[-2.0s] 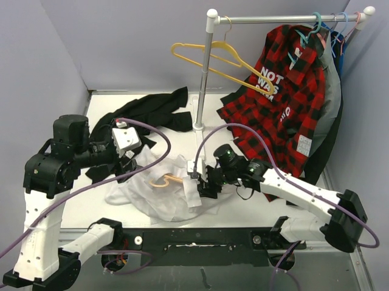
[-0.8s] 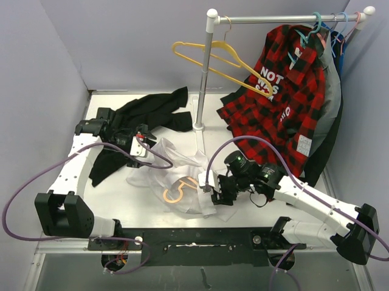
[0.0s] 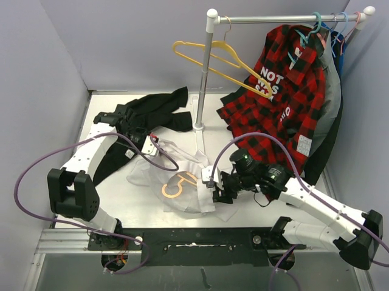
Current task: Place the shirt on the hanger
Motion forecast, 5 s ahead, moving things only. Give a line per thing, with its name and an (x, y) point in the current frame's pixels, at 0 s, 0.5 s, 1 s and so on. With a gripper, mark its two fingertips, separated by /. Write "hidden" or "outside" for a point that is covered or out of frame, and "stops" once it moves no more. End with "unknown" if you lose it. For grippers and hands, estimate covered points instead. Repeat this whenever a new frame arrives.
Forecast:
white shirt: (179, 179) (182, 176) (185, 174) (187, 177) (189, 181) (189, 181) (189, 181) (189, 181) (188, 179) stops
peach hanger: (188, 181) (188, 175) (188, 169) (187, 173) (185, 179) (185, 181) (185, 181) (185, 181) (186, 179) (186, 176) (185, 172)
robot's left gripper: (163, 152)/(163, 153) (153, 155)/(153, 156) (154, 157)/(151, 173) (117, 115)/(135, 132) (118, 146)/(136, 155) (150, 176)/(151, 200) (172, 191)/(165, 206) (174, 196)/(168, 208) (174, 200)/(172, 202) (174, 198)/(173, 200) (175, 190)/(173, 192)
robot's right gripper: (211, 199)/(210, 190) (212, 192)/(212, 182) (206, 192)/(206, 182) (209, 175)/(209, 174) (208, 175)/(208, 174) (206, 192)/(207, 189) (208, 195)/(213, 185) (207, 189)/(215, 176) (208, 190)/(216, 177) (208, 190)/(215, 177) (207, 197)/(217, 179)

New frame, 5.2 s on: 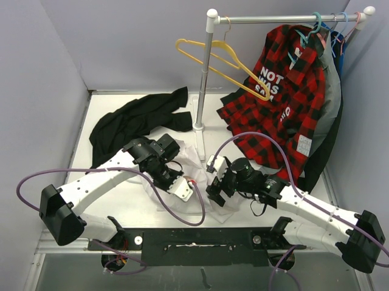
peach hanger: (184, 171) (186, 165) (188, 163) (191, 160) (193, 159) (194, 156) (196, 150) (196, 142) (202, 165) (198, 162) (198, 162)
robot's left gripper: (174, 190)/(173, 191) (187, 164)/(186, 166) (186, 156)/(185, 157) (188, 147)/(188, 148) (191, 149)/(191, 150) (191, 148)/(191, 150) (198, 132)/(198, 133) (197, 111)/(197, 113) (206, 92)/(206, 93) (177, 94)/(179, 102) (185, 115)/(189, 125)
robot's right gripper: (208, 197)/(218, 176) (219, 183)/(231, 165) (225, 171)/(239, 156) (213, 218)/(209, 192) (199, 202)/(189, 185) (183, 196)/(182, 195) (175, 219)/(175, 218) (179, 218)/(178, 217) (177, 219)/(174, 210) (175, 223)/(173, 199) (202, 193)/(217, 166)

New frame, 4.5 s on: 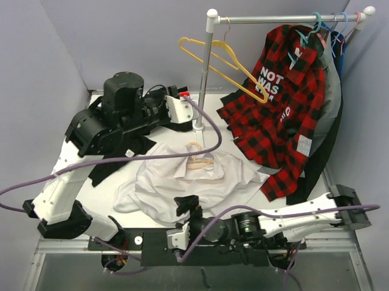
peach hanger: (198, 162) (198, 162) (198, 162) (198, 162) (198, 162) (198, 162) (199, 163) (199, 165) (200, 156) (201, 150) (201, 150)
robot's left gripper: (177, 95)/(180, 105) (184, 115)/(188, 125) (190, 130)/(193, 139) (193, 133)/(195, 141) (194, 136)/(195, 143) (195, 143)/(196, 147) (195, 146)/(195, 146) (196, 144)/(196, 145) (198, 135)/(198, 136) (199, 129)/(199, 130) (199, 134)/(199, 135)
robot's right gripper: (176, 223)/(174, 198) (202, 193)/(217, 166) (208, 169)/(224, 150) (205, 164)/(221, 147) (208, 163)/(225, 147) (208, 163)/(225, 147) (209, 162)/(226, 146) (212, 164)/(229, 147) (224, 167)/(235, 147) (230, 168)/(234, 145) (231, 149)/(234, 126)

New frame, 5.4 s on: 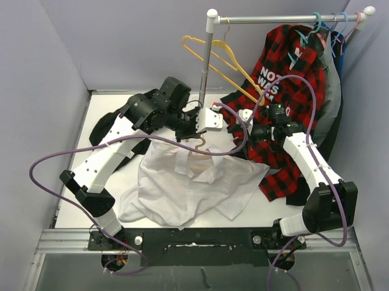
white shirt: (190, 180) (190, 179) (190, 179) (188, 178) (185, 178) (207, 175) (240, 164) (238, 171) (241, 162) (245, 161) (239, 179)
peach hanger: (199, 155) (200, 150) (201, 150) (199, 152) (198, 154) (231, 150) (269, 140) (255, 147) (258, 132) (263, 129) (261, 131)
robot's left gripper: (200, 135)/(200, 136) (201, 132)/(201, 133) (203, 132)/(203, 134) (203, 133)/(203, 134) (199, 115)/(200, 129) (110, 73)/(135, 94) (104, 136)/(125, 143) (163, 155)/(173, 171) (190, 149)/(197, 168) (196, 177)/(196, 178) (184, 227)/(184, 228)
robot's right gripper: (227, 154)/(227, 132) (229, 146)/(232, 127) (224, 159)/(227, 141) (217, 164)/(217, 162) (216, 171)/(218, 168) (249, 177)/(252, 175) (280, 172)/(284, 170) (270, 176)/(273, 173) (271, 164)/(275, 162) (276, 161)/(280, 159) (281, 152)/(286, 150)

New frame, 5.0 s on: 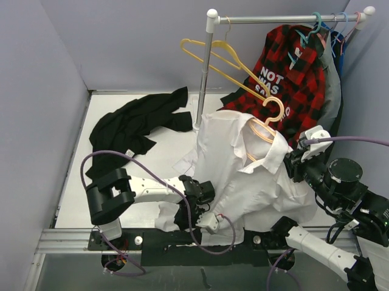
white shirt: (239, 179) (238, 182) (236, 191) (238, 184) (239, 167) (241, 144) (246, 123) (256, 114) (261, 111) (261, 114) (260, 116)
peach hanger: (261, 131) (257, 133) (251, 147) (262, 137) (263, 113) (259, 81) (265, 55) (277, 43) (279, 39) (272, 45) (273, 46)
robot's left gripper: (183, 229)/(183, 230) (183, 226)/(174, 245) (192, 134)/(195, 161) (182, 124)/(190, 147) (155, 107)/(168, 128) (144, 101)/(157, 121) (135, 102)/(148, 119) (136, 102)/(148, 120) (136, 103)/(148, 120) (139, 117)/(149, 134) (115, 157)/(135, 166)
robot's right gripper: (281, 152)/(286, 150) (280, 147)/(285, 145) (269, 171)/(273, 168) (291, 169)/(295, 168) (273, 122)/(277, 120) (279, 98)/(282, 97) (283, 71)/(287, 69) (298, 59)/(302, 58) (294, 56)/(298, 55) (279, 68)/(309, 59) (304, 61)/(342, 60)

